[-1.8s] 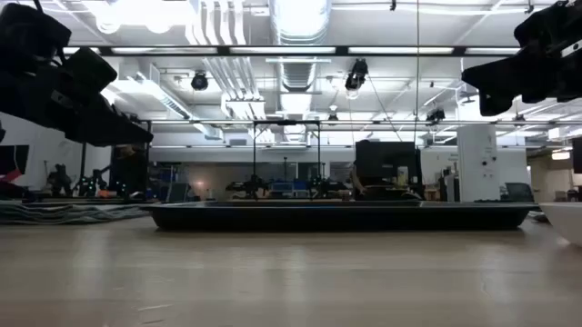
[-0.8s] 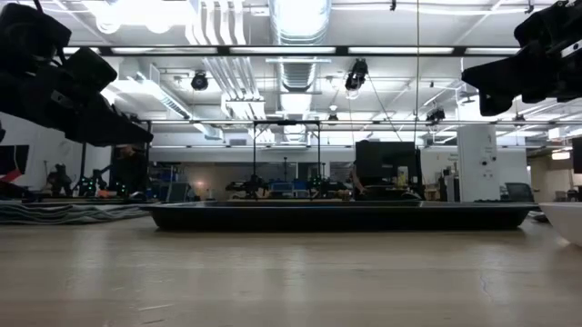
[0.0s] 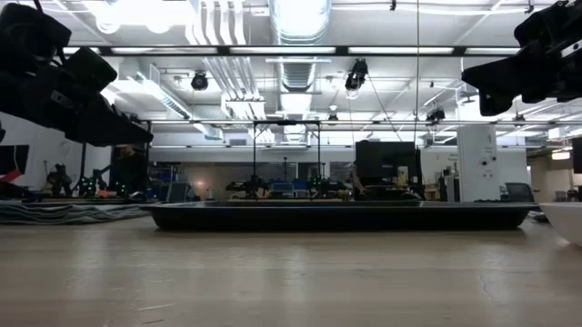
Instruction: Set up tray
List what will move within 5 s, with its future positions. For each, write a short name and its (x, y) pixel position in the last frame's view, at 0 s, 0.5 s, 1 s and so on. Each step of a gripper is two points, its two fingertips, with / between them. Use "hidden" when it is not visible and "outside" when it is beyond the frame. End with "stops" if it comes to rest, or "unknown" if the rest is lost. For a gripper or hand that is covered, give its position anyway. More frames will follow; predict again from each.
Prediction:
robot's left gripper: (146, 148)/(146, 148) (146, 148)/(146, 148) (147, 146)/(147, 146) (147, 144)/(147, 144) (148, 143)/(148, 143) (170, 58)/(164, 47) (165, 6)/outside outside outside outside outside
robot's right gripper: (462, 77)/(461, 78) (462, 77)/(461, 78) (462, 76)/(461, 76) (462, 76)/(461, 77) (462, 76)/(461, 76) (456, 81)/(456, 81) (456, 84)/(456, 84) (454, 98)/(454, 99) (447, 109)/(447, 109) stops

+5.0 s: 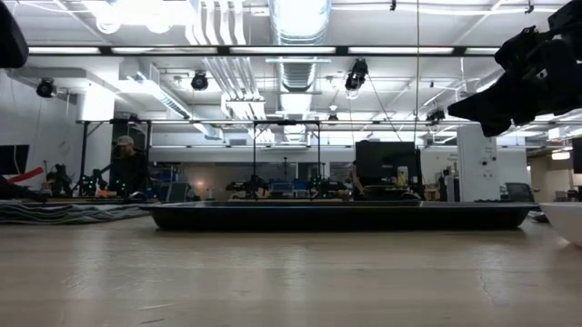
beige mug: hidden (89, 58) (196, 67) (205, 107) (214, 147) (223, 186) stops
robot's left gripper: outside (42, 80)/(42, 80) (201, 75)/(201, 75) (210, 127)/(210, 127) (225, 166)/(225, 166) (220, 180)/(221, 180) (228, 159)/(231, 158) (222, 91)/(224, 88) (196, 33)/(192, 24) (155, 66)/(145, 56) (141, 94)/(132, 85)
robot's right gripper: (447, 113)/(447, 114) (447, 115)/(447, 115) (447, 126)/(447, 126) (447, 127)/(446, 128) (447, 129)/(447, 130) (448, 138)/(447, 138) (448, 138)/(447, 138) (448, 136)/(448, 136) (480, 67)/(473, 73) (580, 110)/(561, 123) outside

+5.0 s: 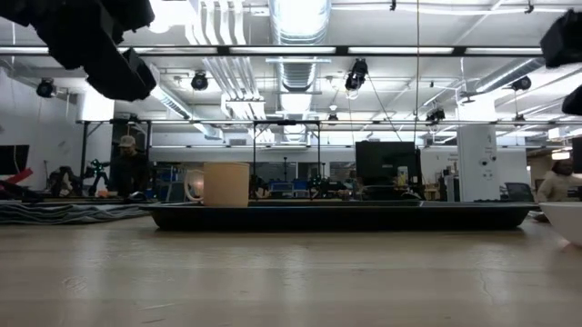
white plate: (571, 223) (571, 223) (573, 177) (500, 125) (366, 112) (323, 184) (326, 201) (322, 203) (317, 204) (315, 204) (308, 204)
robot's left gripper: (141, 94)/(132, 85) (144, 62)/(133, 50) (145, 59)/(134, 47) (145, 59)/(134, 47) (147, 56)/(136, 44) (144, 55)/(133, 42) (132, 50)/(118, 36) (125, 48)/(110, 33) stops
robot's right gripper: outside outside outside (507, 94)/(507, 94) (375, 127)/(375, 127) (346, 200)/(346, 200) (354, 202)/(354, 202) (332, 194)/(335, 196) (392, 166)/(394, 169) (412, 196)/(414, 199) (396, 199)/(397, 202)

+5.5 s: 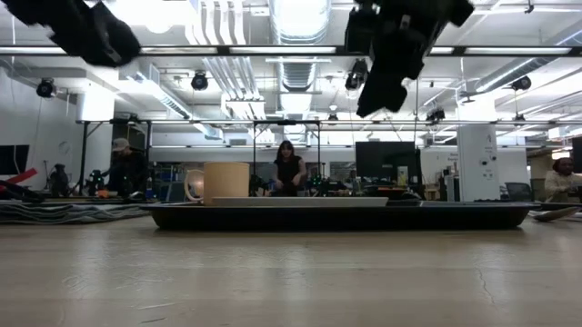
dark bowl: hidden hidden hidden hidden (93, 18) (175, 35) (269, 92) (297, 135) (301, 157) (305, 178) (303, 178)
robot's left gripper: (96, 51)/(80, 39) outside outside outside outside (209, 50)/(209, 50) (261, 109)/(261, 109) (279, 165)/(279, 165) (279, 186)/(279, 186) (287, 175)/(289, 174) (245, 100)/(243, 96)
robot's right gripper: (361, 107)/(359, 115) (434, 119)/(426, 129) (433, 108)/(427, 119) (438, 118)/(432, 127) (437, 119)/(432, 126) (490, 138)/(479, 144) (507, 134)/(493, 140) (538, 129)/(520, 135) (533, 122)/(514, 129) (534, 122)/(514, 129) (540, 134)/(515, 142)

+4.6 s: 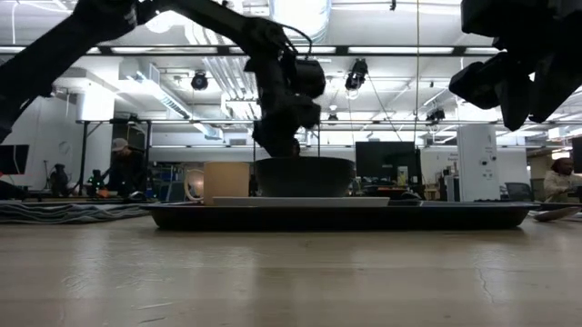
robot's left gripper: (282, 167)/(284, 165) (233, 92)/(230, 90) (162, 122)/(158, 121) (137, 152)/(125, 151) (142, 171)/(129, 173) (136, 186)/(124, 187) (143, 201)/(132, 203) (144, 206)/(136, 208) (138, 205)/(129, 206) (128, 212)/(127, 212) (114, 183)/(114, 183)
robot's right gripper: (534, 123)/(515, 130) (541, 137)/(514, 145) (526, 124)/(498, 134) (522, 122)/(496, 131) (513, 113)/(488, 124) (513, 113)/(488, 123) (512, 112)/(489, 123) (519, 110)/(495, 122) stops

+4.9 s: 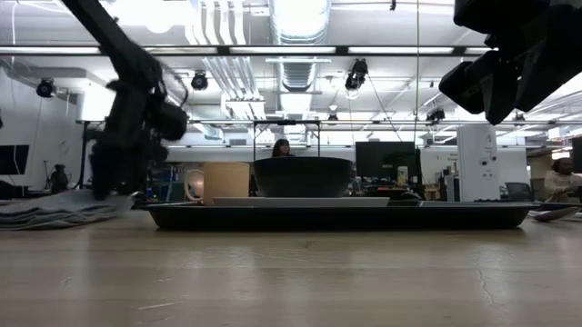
folded grey cloth napkin: (57, 211) (100, 173) (174, 118) (227, 112) (281, 106) (322, 102) (314, 106) (308, 109) (315, 106) (322, 102) (363, 100)
robot's left gripper: (104, 197)/(104, 197) (126, 118)/(126, 118) (166, 48)/(166, 48) (263, 3)/(263, 3) (281, 27)/(281, 27) (287, 30)/(287, 30) (282, 42)/(282, 42) (292, 37)/(292, 37) (291, 30)/(291, 30) (290, 30)/(290, 30) (277, 23)/(277, 21)
robot's right gripper: (518, 112)/(494, 123) (505, 117)/(484, 126) (421, 69)/(413, 76) outside (351, 9)/(354, 19) (312, 19)/(318, 26) (307, 2)/(314, 12) (302, 14)/(309, 23) (303, 36)/(311, 42) (304, 38)/(307, 42) (346, 28)/(346, 28)

